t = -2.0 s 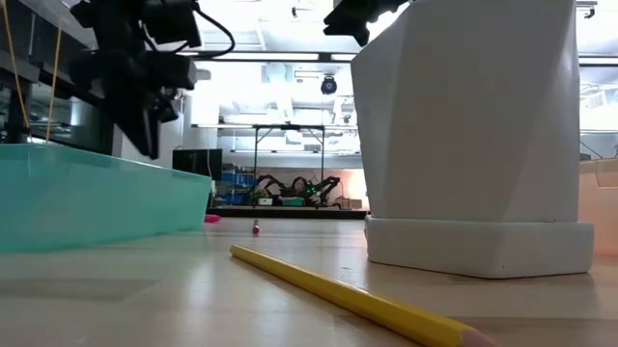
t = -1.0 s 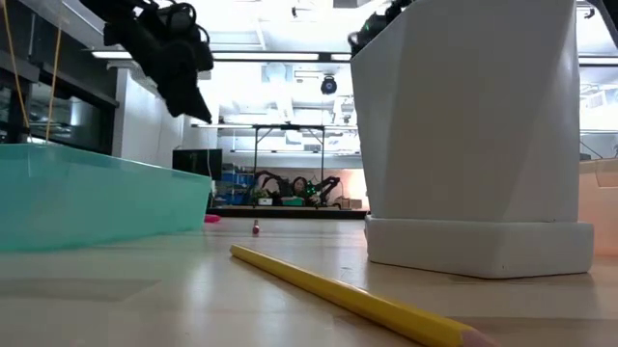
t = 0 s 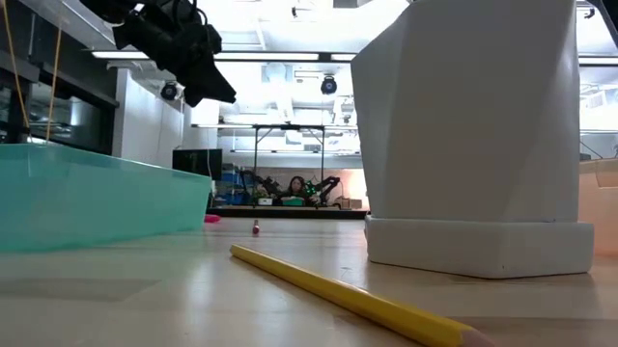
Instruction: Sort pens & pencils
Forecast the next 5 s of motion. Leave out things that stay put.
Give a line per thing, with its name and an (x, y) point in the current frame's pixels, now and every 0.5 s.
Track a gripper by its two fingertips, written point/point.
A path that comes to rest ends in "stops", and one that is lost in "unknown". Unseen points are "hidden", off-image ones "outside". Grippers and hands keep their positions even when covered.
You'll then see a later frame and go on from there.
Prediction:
robot's right gripper: (414, 205)/(413, 205) (422, 212)/(421, 211) (429, 226)/(428, 226) (426, 226)/(426, 226) stops

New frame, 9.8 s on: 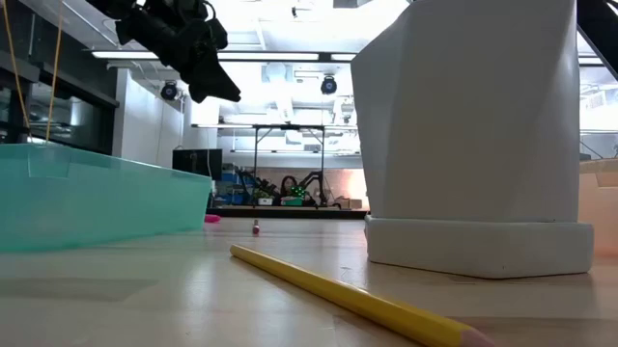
robot's right gripper: (416, 222)/(415, 223) (417, 223)/(417, 224) (416, 223)/(416, 224) (417, 223)/(417, 224) (415, 223)/(416, 224) (419, 228)/(420, 229) (421, 229)/(422, 229) (423, 229)/(423, 229) (423, 229)/(423, 229) (407, 219)/(407, 219) (383, 183)/(383, 183)

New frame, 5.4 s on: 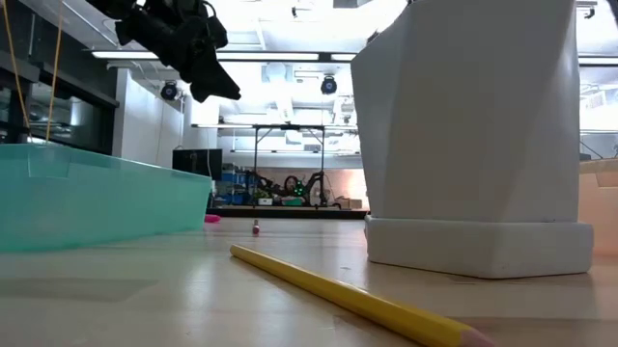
robot's left gripper: (239, 96)/(238, 92) (239, 97)/(238, 92) (237, 97)/(237, 92) (237, 98)/(238, 91) (235, 101)/(237, 94) (251, 89)/(254, 82) (240, 108)/(243, 103) (189, 138)/(188, 136) (173, 144)/(171, 142) (155, 173)/(151, 172) (160, 189)/(155, 189)
robot's right gripper: (392, 144)/(392, 144) (433, 114)/(434, 115) (510, 124)/(511, 125) (549, 172)/(550, 172) (543, 206)/(544, 211) (496, 186)/(495, 189) (442, 149)/(447, 154) (362, 103)/(370, 112) (306, 124)/(314, 134) (298, 124)/(306, 133) (301, 126)/(309, 135)

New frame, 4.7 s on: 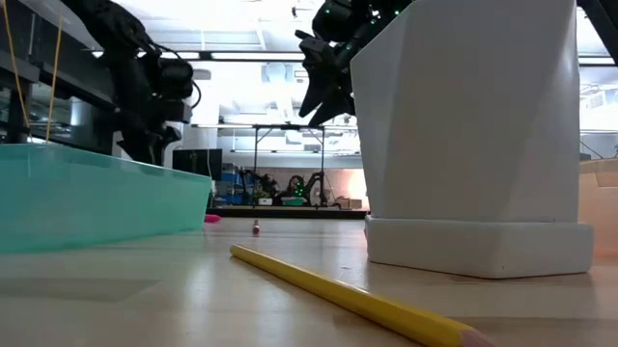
robot's left gripper: (159, 177)/(154, 177) (171, 191)/(165, 191) (213, 185)/(208, 185) (238, 178)/(240, 173) (254, 183)/(262, 180) (246, 209)/(256, 206) (252, 209)/(262, 206) (265, 199)/(275, 196) (258, 189)/(268, 187) (252, 195)/(261, 194) (251, 203)/(260, 203)
robot's right gripper: (299, 125)/(307, 134) (304, 128)/(311, 136) (314, 135)/(321, 142) (344, 143)/(351, 146) (358, 122)/(363, 126) (361, 120)/(365, 125) (357, 118)/(361, 124) (356, 117)/(360, 123) stops

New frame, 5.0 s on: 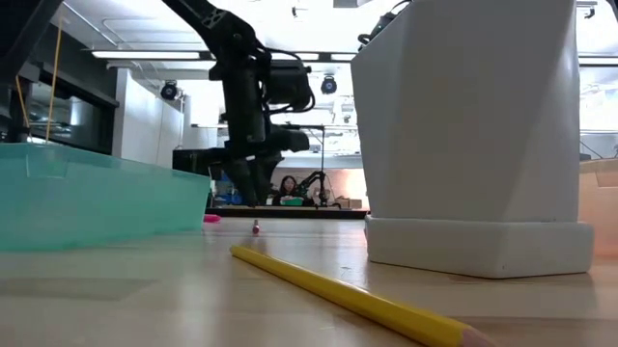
orange pencil with pink eraser: (256, 227) (256, 227) (256, 227) (256, 227) (256, 227) (253, 227) (247, 227) (250, 227) (248, 226) (234, 225) (233, 225)
robot's left gripper: (251, 203)/(260, 203) (252, 203)/(262, 202) (253, 203)/(263, 202) (259, 208)/(269, 206) (250, 214)/(260, 213) (246, 218)/(255, 218) (236, 219)/(245, 219) (240, 219)/(249, 218) (243, 219)/(252, 218) (246, 218)/(247, 218) (255, 217)/(258, 217)

